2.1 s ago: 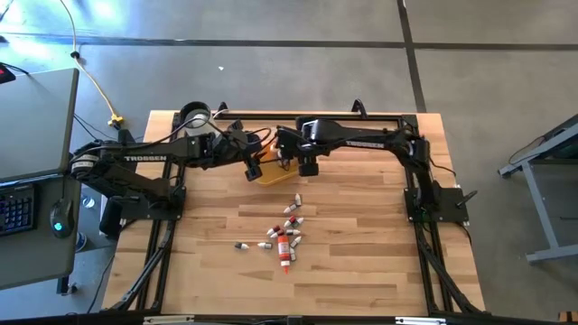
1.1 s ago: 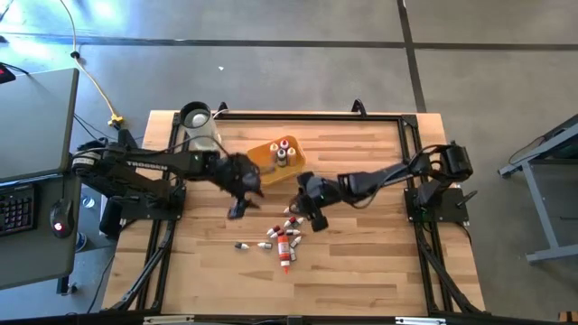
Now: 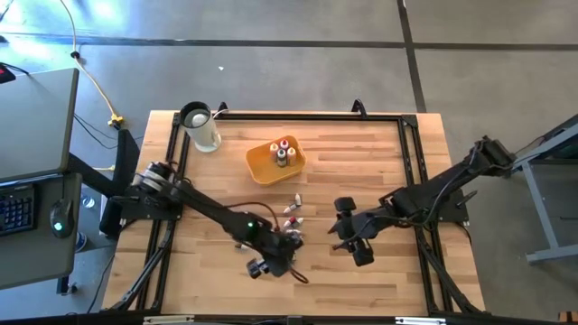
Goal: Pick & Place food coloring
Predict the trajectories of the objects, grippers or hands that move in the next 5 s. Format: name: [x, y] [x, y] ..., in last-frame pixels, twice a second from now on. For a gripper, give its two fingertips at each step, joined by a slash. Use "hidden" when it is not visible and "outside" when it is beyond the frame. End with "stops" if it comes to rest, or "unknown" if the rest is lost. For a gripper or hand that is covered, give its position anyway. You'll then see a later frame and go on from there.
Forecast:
large red food coloring bottle: hidden hidden hidden hidden hidden hidden [303, 203] [252, 199] [259, 166] [299, 148] [317, 123]
robot's left gripper: [292, 263]/[282, 270] [291, 265]/[280, 270] [294, 264]/[283, 269] [293, 262]/[283, 268] [291, 261]/[286, 264] [322, 253]/[319, 259] [321, 199]/[321, 206] [259, 179]/[264, 188] [260, 152]/[265, 158] [283, 133]/[288, 139] [321, 108]/[325, 115]
robot's right gripper: [333, 247]/[329, 235] [335, 252]/[331, 239] [343, 261]/[337, 249] [348, 267]/[342, 254] [348, 267]/[342, 254] [348, 267]/[341, 254] [347, 266]/[341, 253] [343, 260]/[338, 247] [335, 250]/[330, 237] [334, 248]/[330, 236] [342, 240]/[339, 227]

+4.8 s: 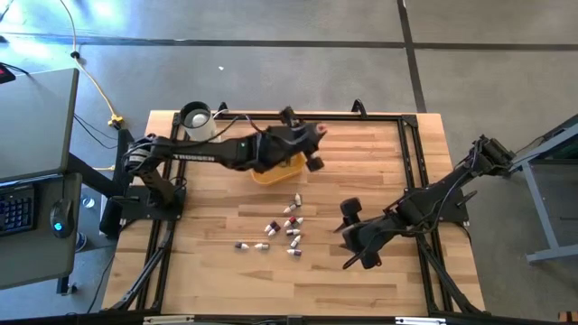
large red food coloring bottle: [317, 133] [316, 109] [303, 135] [295, 150] [289, 162] [289, 162] [289, 162] [290, 163] [291, 164] [293, 161] [297, 157]
robot's left gripper: [320, 119]/[324, 126] [324, 100]/[327, 108] [315, 127]/[317, 134] [295, 152]/[297, 159] [296, 156]/[297, 163] [296, 156]/[297, 163] [296, 156]/[297, 163] [296, 157]/[298, 164] [296, 157]/[298, 164] [296, 157]/[298, 166] [300, 142]/[303, 151]
robot's right gripper: [340, 245]/[335, 233] [342, 214]/[343, 201] [349, 202]/[354, 190] [340, 182]/[348, 172] [314, 194]/[315, 182] [311, 177]/[314, 165] [292, 172]/[294, 160] [289, 169]/[291, 158] [290, 169]/[292, 160] [293, 168]/[295, 160] [297, 157]/[300, 150]

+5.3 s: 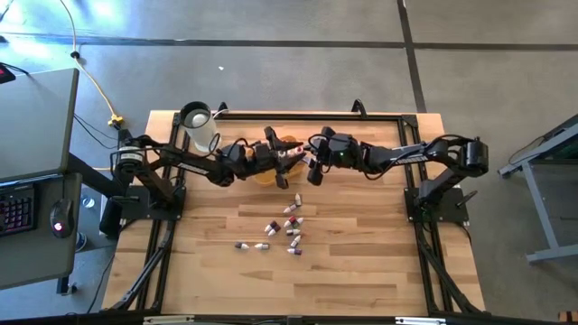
small dark bottle with white cap: [298, 200] [298, 200] [298, 200] [298, 200] [298, 200] [298, 200] [298, 200] [298, 200] [299, 200] [302, 200] [313, 198]
robot's left gripper: [304, 144]/[306, 153] [302, 159]/[304, 170] [268, 166]/[275, 176] [248, 171]/[256, 179] [249, 171]/[256, 179] [249, 171]/[256, 179] [249, 171]/[256, 179] [249, 171]/[256, 179] [252, 174]/[259, 182] stops
robot's right gripper: [297, 157]/[300, 150] [298, 158]/[301, 150] [298, 158]/[301, 150] [296, 160]/[298, 153] [297, 162]/[300, 154] [295, 164]/[299, 154] [297, 165]/[302, 154] [298, 214]/[295, 202] [295, 200]/[299, 190] [298, 199]/[303, 190] [301, 198]/[305, 190]

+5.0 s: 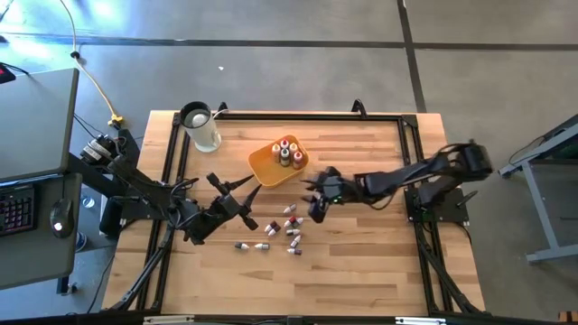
small dark bottle with white cap: [313, 198] hidden hidden hidden hidden [290, 168] [275, 173] [270, 175] [266, 177] stops
robot's right gripper: [301, 198]/[305, 190] [320, 196]/[328, 191] [315, 200]/[323, 196] [319, 202]/[323, 199] [295, 185]/[297, 182] [286, 170]/[289, 166] [273, 172]/[275, 168] [270, 174]/[274, 164] [267, 189]/[269, 176] [315, 208]/[315, 195] [320, 225]/[318, 214]

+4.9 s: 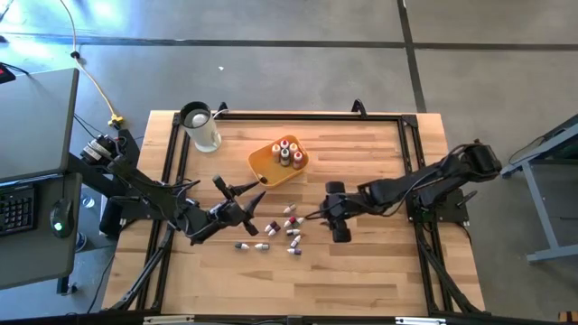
robot's left gripper: [259, 182]/[265, 191] [269, 197]/[273, 207] [273, 217]/[274, 227] [255, 244]/[256, 252] [248, 249]/[246, 258] [240, 240]/[239, 249] [238, 242]/[236, 250] [243, 242]/[242, 247] [270, 203]/[271, 208] [270, 166]/[272, 171] [275, 173]/[278, 181]

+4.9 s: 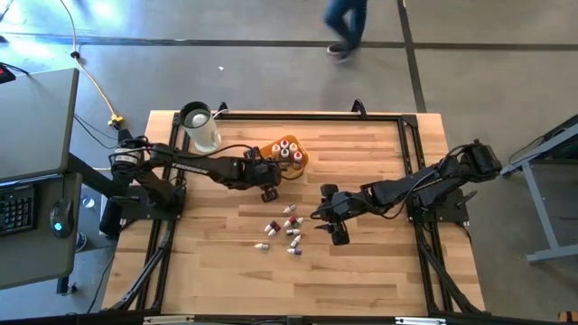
small brown bottle with white cap: [271, 227] hidden [271, 227] hidden [272, 221] [272, 219] [279, 217] stops
robot's left gripper: [271, 167]/[274, 175] [286, 200]/[288, 209] [265, 224]/[269, 232] [265, 218]/[269, 226] [267, 221]/[271, 228] [270, 222]/[274, 229] [276, 222]/[279, 230] [278, 219]/[282, 227] [278, 220]/[282, 228] [277, 238]/[278, 247] [262, 240]/[264, 249]
robot's right gripper: [315, 227]/[312, 216] [311, 228]/[309, 216] [305, 228]/[302, 216] [301, 231]/[298, 220] [301, 228]/[298, 217] [301, 228]/[299, 219] [298, 217]/[298, 214] [287, 172]/[287, 167] [281, 173]/[282, 165] [298, 188]/[298, 178] [302, 201]/[302, 191]

